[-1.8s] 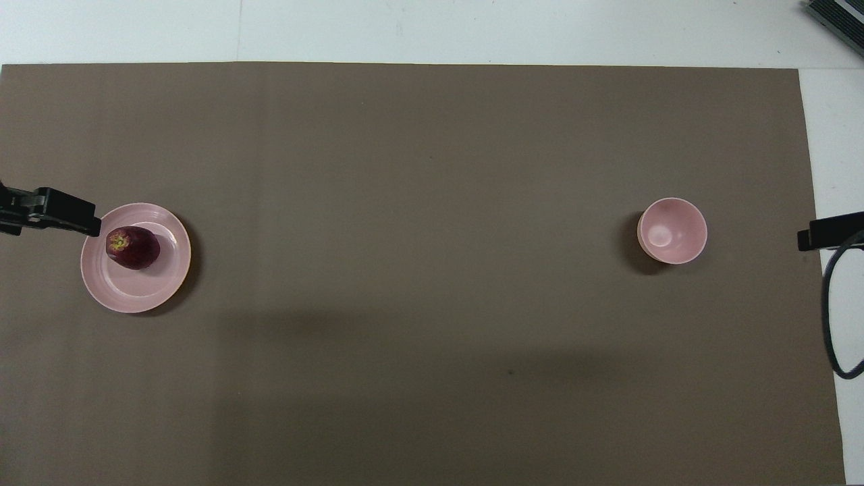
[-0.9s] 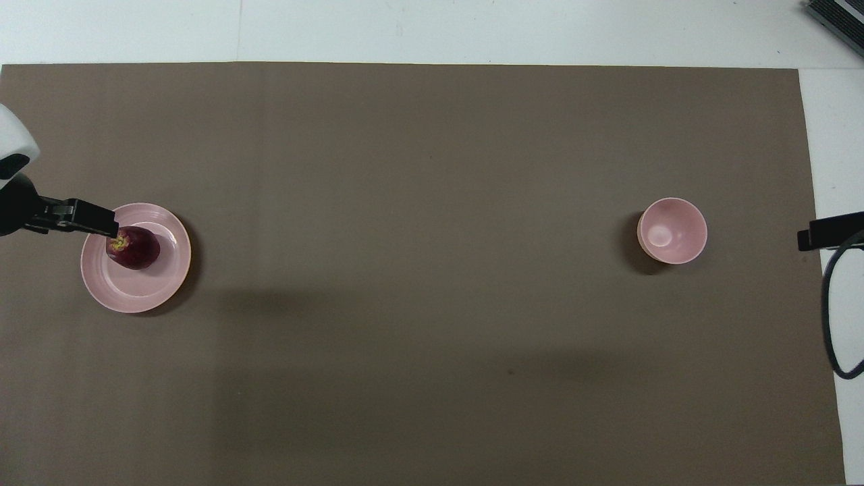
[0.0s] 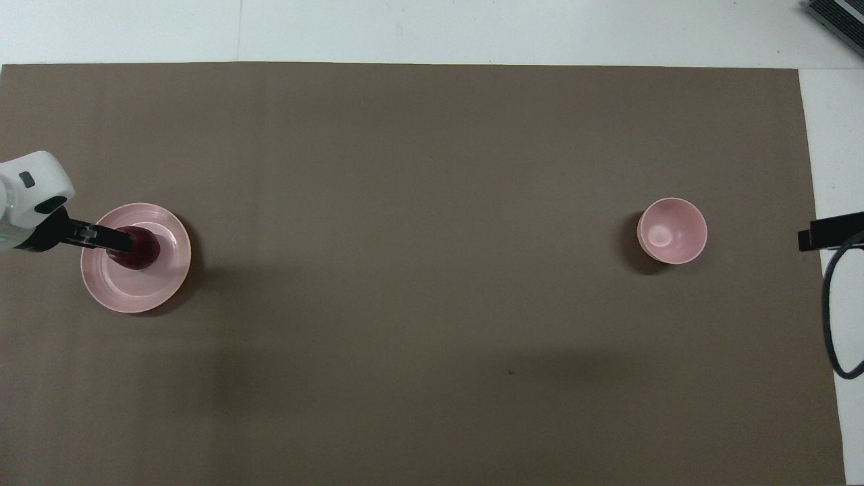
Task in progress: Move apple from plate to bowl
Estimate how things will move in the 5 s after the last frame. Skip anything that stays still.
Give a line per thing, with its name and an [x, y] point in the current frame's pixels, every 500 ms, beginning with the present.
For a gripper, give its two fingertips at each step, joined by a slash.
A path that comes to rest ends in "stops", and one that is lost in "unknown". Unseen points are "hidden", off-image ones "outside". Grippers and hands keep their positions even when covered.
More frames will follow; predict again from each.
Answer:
dark red apple: [132, 247] [132, 247] [132, 247] [132, 247] [125, 238] [143, 237] [191, 254] [223, 266] [240, 279] [277, 286] [346, 265]
robot's left gripper: [128, 245]/[75, 236] [152, 249]/[104, 242] [162, 253]/[115, 247] [158, 253]/[122, 248] [152, 245]/[116, 240] [163, 239]/[126, 241] [223, 251]/[187, 266] [253, 259]/[217, 278] [264, 269]/[229, 290] [304, 278]/[275, 311] [375, 243]/[357, 291]
robot's right gripper: outside/[807, 242] outside/[808, 242] outside/[808, 242] outside/[808, 243] outside/[803, 245] [816, 245]/[742, 253] [727, 239]/[672, 243] [659, 246]/[623, 258] [619, 245]/[593, 256] [612, 249]/[588, 258] [600, 253]/[575, 266]

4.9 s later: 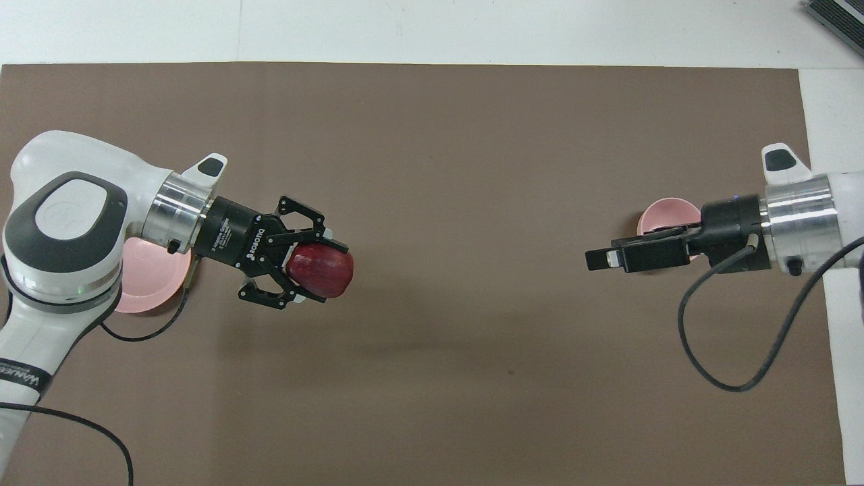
dark red apple: [320, 269] [429, 259] [506, 271] [543, 284] [570, 287] [583, 284] [584, 285] [584, 286] [592, 289] [626, 288] [664, 271]
robot's left gripper: [346, 250]/[325, 295] [463, 230]/[453, 283] [528, 241]/[522, 298] [566, 257]/[563, 315] [589, 254]/[589, 314] [602, 249]/[603, 310] [605, 253]/[605, 313] [604, 252]/[605, 316] [577, 239]/[577, 314] [475, 238]/[456, 303] [389, 262]/[357, 311]
robot's right gripper: [611, 249]/[587, 260] [562, 266]/[542, 276] [576, 275]/[566, 270] [578, 281]/[571, 269] [577, 294]/[571, 285] [575, 302]/[570, 294] [574, 306]/[570, 298] [574, 306]/[569, 298] [576, 307]/[569, 300] [632, 305]/[614, 306] [689, 286]/[658, 296]

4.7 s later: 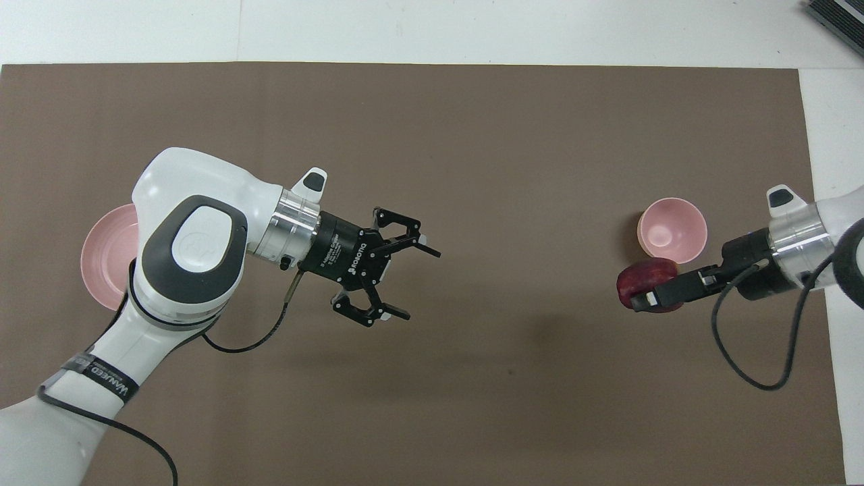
dark red apple: [649, 285] [676, 261] [683, 228] [681, 218] [674, 220] stops
robot's left gripper: [438, 254]/[411, 311] [367, 265]/[330, 308] [329, 272]/[285, 303] [260, 263]/[210, 279] [181, 244]/[125, 238] [132, 225]/[66, 215] [105, 226]/[33, 214] [100, 234]/[27, 223] [95, 232]/[20, 220] [106, 230]/[35, 221] [99, 230]/[28, 221]
robot's right gripper: [658, 299]/[634, 305] [698, 270]/[663, 285] [711, 222]/[676, 250] [707, 211]/[677, 242] [699, 211]/[671, 242] [697, 213]/[669, 243] [697, 213]/[670, 243] [695, 214]/[669, 244] [695, 214]/[668, 245] [699, 208]/[666, 245] [716, 200]/[677, 236]

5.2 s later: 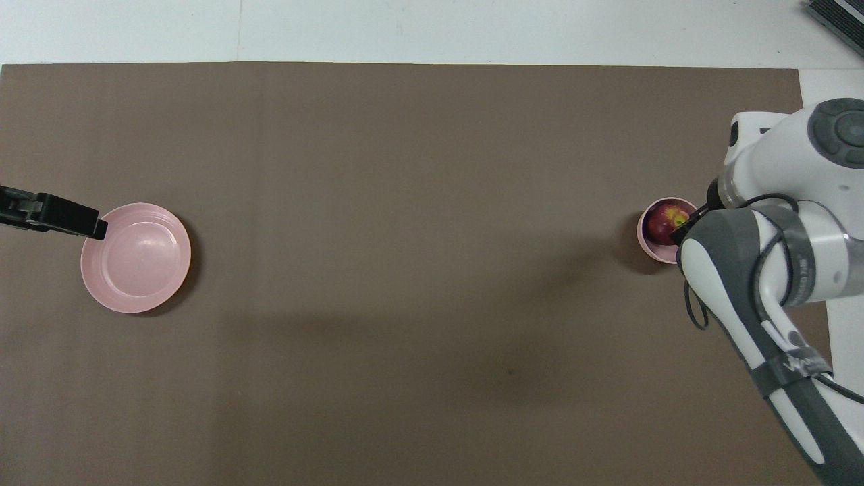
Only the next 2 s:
robot's left gripper: [99, 230]/[29, 221] [100, 230]/[29, 221] [92, 230]/[20, 221] [82, 231]/[5, 220] [75, 231]/outside
robot's right gripper: [731, 202]/[685, 235] [764, 221]/[701, 237] [838, 245]/[760, 256] [853, 286]/[774, 297] outside/[809, 286]

